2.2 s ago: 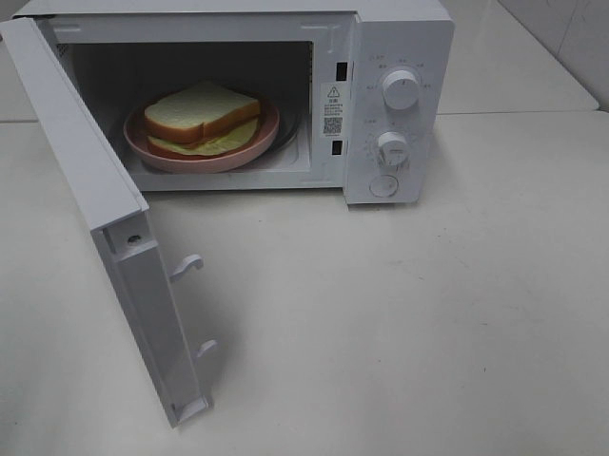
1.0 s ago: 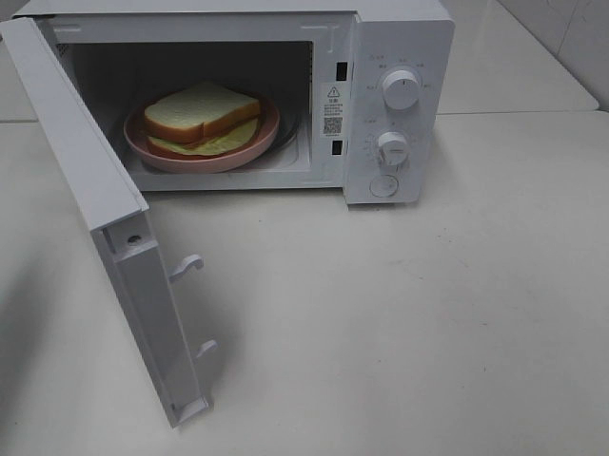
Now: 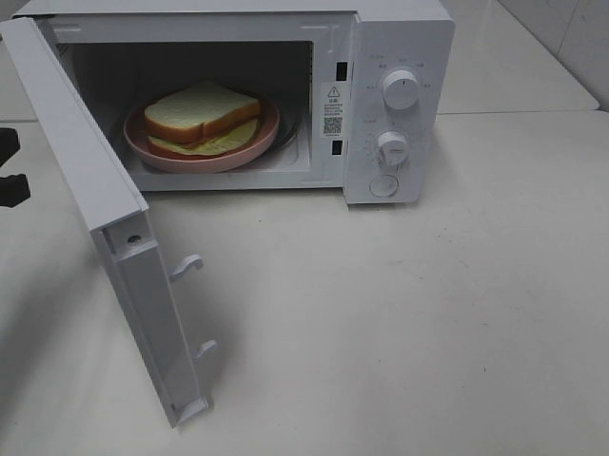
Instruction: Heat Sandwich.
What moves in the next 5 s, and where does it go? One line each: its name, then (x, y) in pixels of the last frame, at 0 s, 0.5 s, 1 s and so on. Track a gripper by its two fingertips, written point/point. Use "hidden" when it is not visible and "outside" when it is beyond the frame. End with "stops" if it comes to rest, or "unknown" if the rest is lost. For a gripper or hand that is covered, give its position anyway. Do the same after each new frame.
white microwave door: (97, 203) (118, 192) (183, 148) (193, 122) (194, 120) (195, 117) stops
left gripper: (13, 137)/(18, 142) (55, 141)/(61, 145) (118, 137)/(125, 141) (184, 115)/(191, 119) (238, 98)/(245, 101) (287, 91)/(293, 94) (314, 89)/(321, 92) (288, 93)/(295, 96) (262, 131)/(272, 135) (192, 191)/(204, 191) (76, 249)/(88, 239)

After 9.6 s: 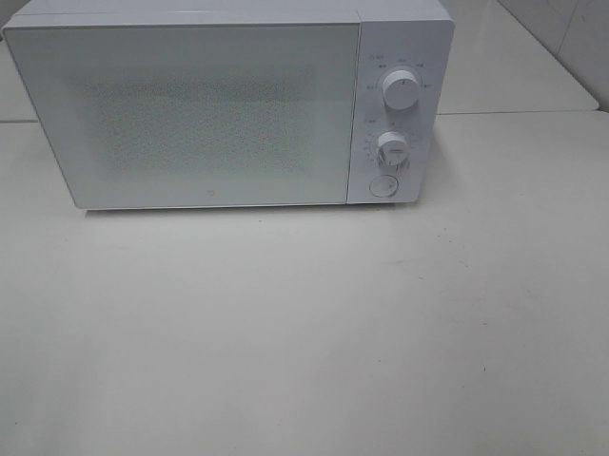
right gripper: outside outside outside outside (529, 125)/(537, 116) (498, 133)/(512, 126) (447, 146)/(471, 144) (401, 157)/(436, 158) (378, 160)/(430, 159) (365, 160)/(425, 158) (365, 156)/(423, 154)

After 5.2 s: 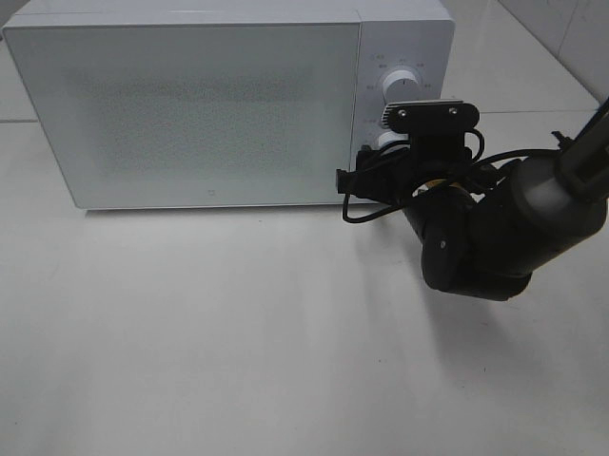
right gripper: (365, 154)/(422, 153) (375, 149)/(407, 150) (375, 149)/(407, 150) (379, 140)/(404, 158) (385, 135)/(399, 162) (390, 133)/(395, 163) (392, 132)/(392, 164) (392, 131)/(392, 166) (406, 120)/(403, 179) (404, 129)/(410, 191) (385, 164)/(401, 205)

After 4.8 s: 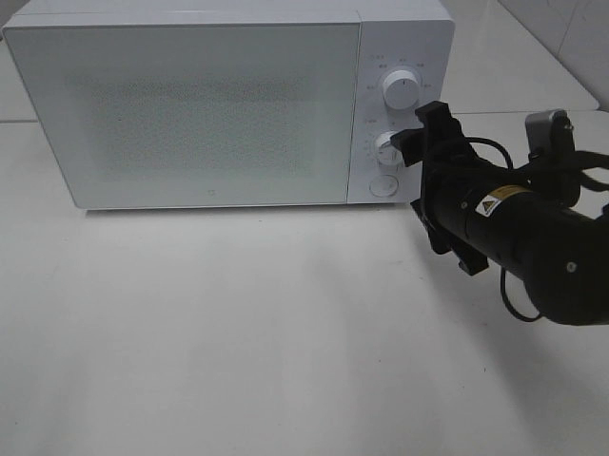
right gripper: (394, 140)/(415, 203) (371, 201)/(381, 209) (387, 287)/(391, 275) (474, 346)/(478, 337) outside outside outside outside outside outside outside

